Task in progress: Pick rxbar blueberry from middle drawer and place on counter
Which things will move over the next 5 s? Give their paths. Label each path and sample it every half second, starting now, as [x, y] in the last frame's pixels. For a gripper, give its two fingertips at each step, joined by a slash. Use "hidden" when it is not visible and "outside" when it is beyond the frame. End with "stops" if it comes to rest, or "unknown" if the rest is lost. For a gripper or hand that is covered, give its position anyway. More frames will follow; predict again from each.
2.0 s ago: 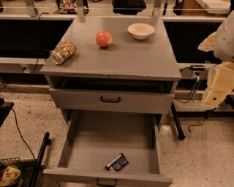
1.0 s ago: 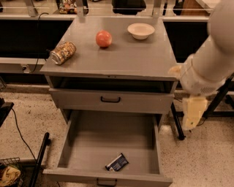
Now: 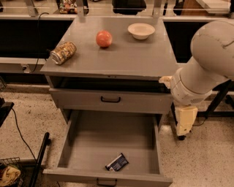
robot gripper with yellow fingers: [159, 81]/[180, 135] [148, 95]/[172, 141] [136, 110]/[163, 146] [134, 112]/[161, 147] [128, 118]/[155, 150] [120, 131]/[148, 160] [115, 142]/[142, 168] [111, 149]/[137, 170] [109, 156]/[129, 171] [109, 158]/[124, 169] [109, 159]/[119, 168]

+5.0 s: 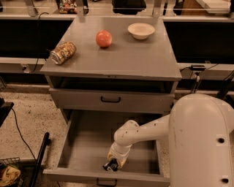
dark blue snack bar: [114, 163] [113, 161] [113, 154] [117, 141] [122, 130] [126, 124] [127, 117] [130, 108] [134, 99] [139, 85] [144, 77]
robot gripper with yellow fingers: [109, 159]/[119, 168] [109, 158]/[118, 166] [109, 153]/[116, 159] [114, 141]/[120, 146] [123, 131]/[125, 135] [127, 125]/[129, 129] [129, 118]/[131, 122] [132, 110]/[134, 114] [137, 100]/[138, 104] [142, 86]/[144, 91] [147, 78]/[148, 82]

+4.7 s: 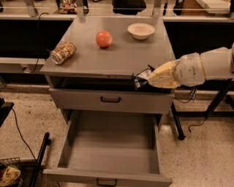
dark blue snack bar: [144, 77] [143, 77] [142, 72] [137, 106] [131, 142] stops
robot gripper with yellow fingers: [148, 78]/[149, 83] [147, 78]/[148, 82] [144, 72]/[146, 76] [142, 61]/[144, 65] [139, 53]/[140, 56] [143, 53]/[144, 56] [143, 62]/[152, 75] [137, 72]/[158, 97] [124, 73]/[159, 103] [108, 91]/[148, 108] [113, 113]/[153, 122]

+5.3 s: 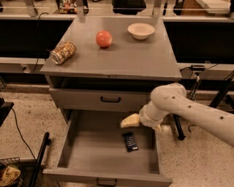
dark blue snack bar: [131, 142] [131, 142] [131, 142] [131, 142] [131, 142] [131, 142] [131, 142] [131, 142] [132, 142] [132, 141] [126, 134]
robot gripper with yellow fingers: [121, 126]/[160, 131] [121, 129]/[160, 133] [120, 136]/[158, 136] [119, 141]/[154, 135] [116, 143]/[149, 135] [116, 145]/[147, 137] [119, 146]/[144, 140] [124, 145]/[141, 141] [126, 144]/[139, 141] [126, 143]/[138, 140] [121, 133]/[129, 133]

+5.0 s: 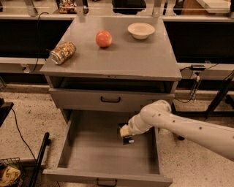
dark blue snack bar: [126, 134] [130, 130] [133, 121] [138, 112] [142, 102] [147, 85] [146, 68] [141, 61] [139, 61] [138, 64] [138, 64]
robot gripper with yellow fingers: [121, 133]/[129, 133] [124, 130]/[131, 130] [128, 123]/[135, 122] [131, 114]/[139, 113] [136, 103]/[144, 102] [139, 86]/[148, 85] [139, 68]/[148, 66] [134, 61]/[145, 60] [132, 61]/[143, 60] [129, 65]/[148, 62] [123, 66]/[157, 59]

